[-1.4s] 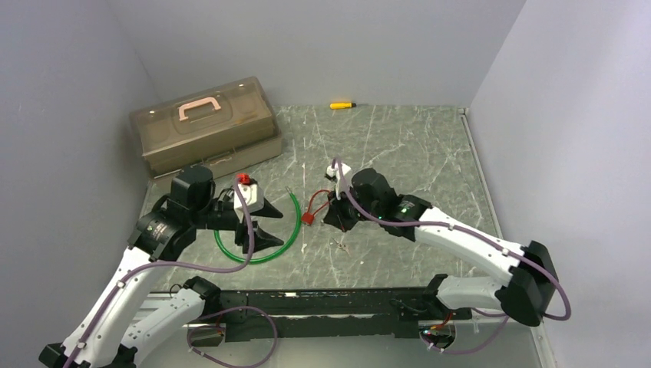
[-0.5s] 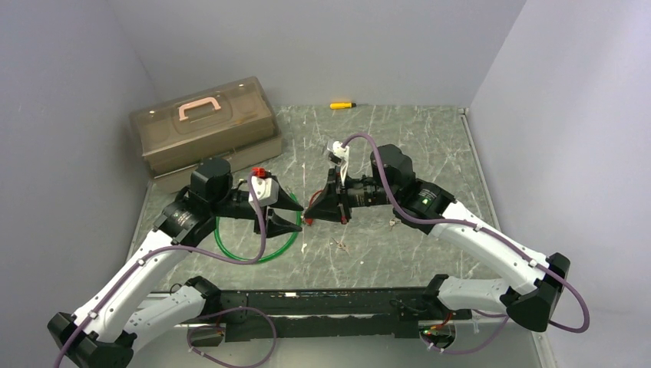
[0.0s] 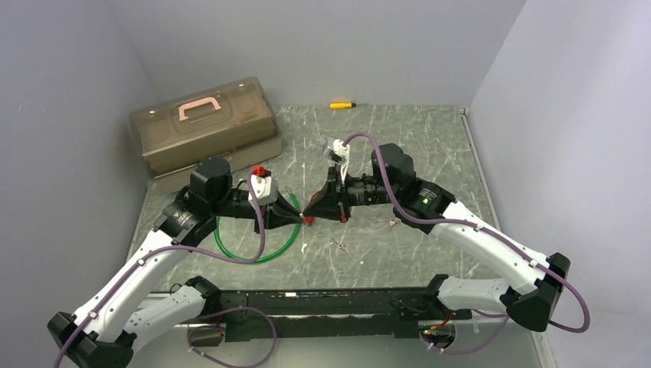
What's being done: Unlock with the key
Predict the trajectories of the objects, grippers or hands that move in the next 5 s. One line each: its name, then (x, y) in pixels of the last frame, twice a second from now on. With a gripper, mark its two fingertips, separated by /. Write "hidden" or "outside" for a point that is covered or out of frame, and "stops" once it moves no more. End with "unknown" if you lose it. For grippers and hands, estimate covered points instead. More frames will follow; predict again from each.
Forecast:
robot's right gripper: (303, 213)/(303, 212) (306, 214)/(306, 214) (310, 215)/(310, 214) (310, 219)/(313, 205) (301, 223)/(302, 212) (295, 219)/(295, 215) (295, 218)/(295, 217) (298, 220)/(298, 218) (299, 222)/(299, 221) (302, 224)/(302, 223) (306, 228)/(306, 227)

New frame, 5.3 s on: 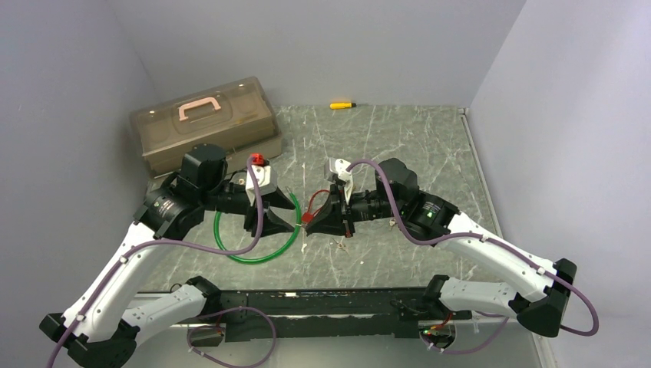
small silver key: (301, 226) (302, 225) (323, 216) (345, 206) (355, 200) (359, 197) (358, 196) (359, 196) (361, 194) (363, 190) (364, 189)
robot's left gripper: (294, 207)/(294, 228) (297, 209)/(296, 231) (283, 192)/(284, 222) (312, 196)/(295, 220) (330, 196)/(311, 212) (332, 208)/(318, 218) (325, 218)/(324, 219) (325, 189)/(311, 212) (333, 216)/(311, 235) (326, 224)/(311, 236) (322, 228)/(319, 230)
robot's right gripper: (306, 228)/(306, 227) (305, 226)/(305, 225) (329, 218)/(329, 217) (348, 201)/(348, 200) (360, 191)/(360, 190) (361, 190)/(361, 189) (361, 190)/(361, 189) (360, 190)/(361, 190) (362, 189)/(363, 188) (366, 186)/(366, 185) (366, 185)/(367, 184)

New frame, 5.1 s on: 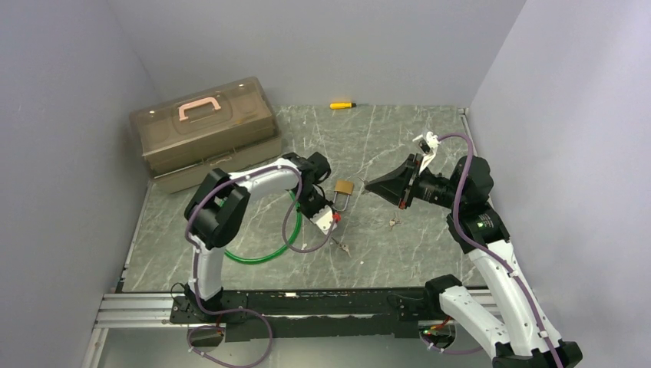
small silver key: (364, 188) (364, 187) (363, 185) (361, 185) (361, 185) (361, 186) (347, 200) (333, 216) hidden hidden hidden
red cable padlock: hidden hidden (297, 190) (294, 185) (299, 193) (304, 203) (292, 218) (279, 234) (276, 246) (276, 256) (277, 257)
robot's left gripper: (324, 221)/(320, 224) (302, 187)/(298, 195) (305, 204)/(302, 212) (301, 199)/(297, 206) (310, 216)/(306, 225) (310, 220)/(307, 230) (300, 212)/(297, 223) (292, 230)/(288, 239) (292, 245)/(288, 252) (293, 251)/(289, 258) (296, 252)/(292, 258)
robot's right gripper: (367, 184)/(367, 183) (372, 180)/(372, 179) (367, 182)/(367, 181) (366, 182)/(366, 181) (365, 183)/(365, 182) (365, 183)/(365, 182) (353, 188)/(353, 187) (334, 218)/(334, 216) (322, 247)/(322, 245) (320, 252)/(319, 251) (316, 252)/(316, 250)

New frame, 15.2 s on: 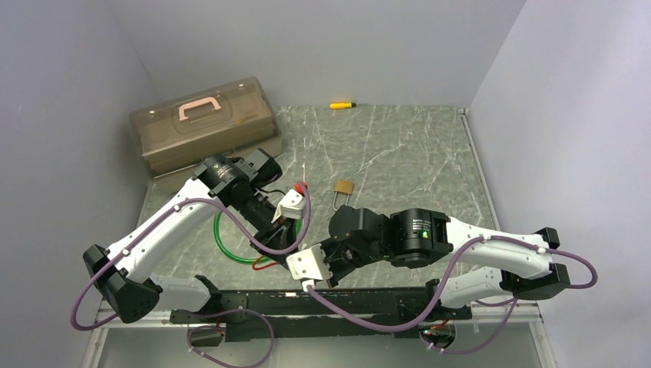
robot's right gripper: (313, 263)/(313, 261) (313, 262)/(313, 260) (314, 260)/(314, 259) (312, 263)/(311, 262) (312, 264)/(311, 263) (311, 264)/(311, 263) (312, 261)/(311, 259) (309, 259)/(309, 258) (313, 258)/(313, 257) (301, 258)/(301, 257) (310, 247)/(310, 246)

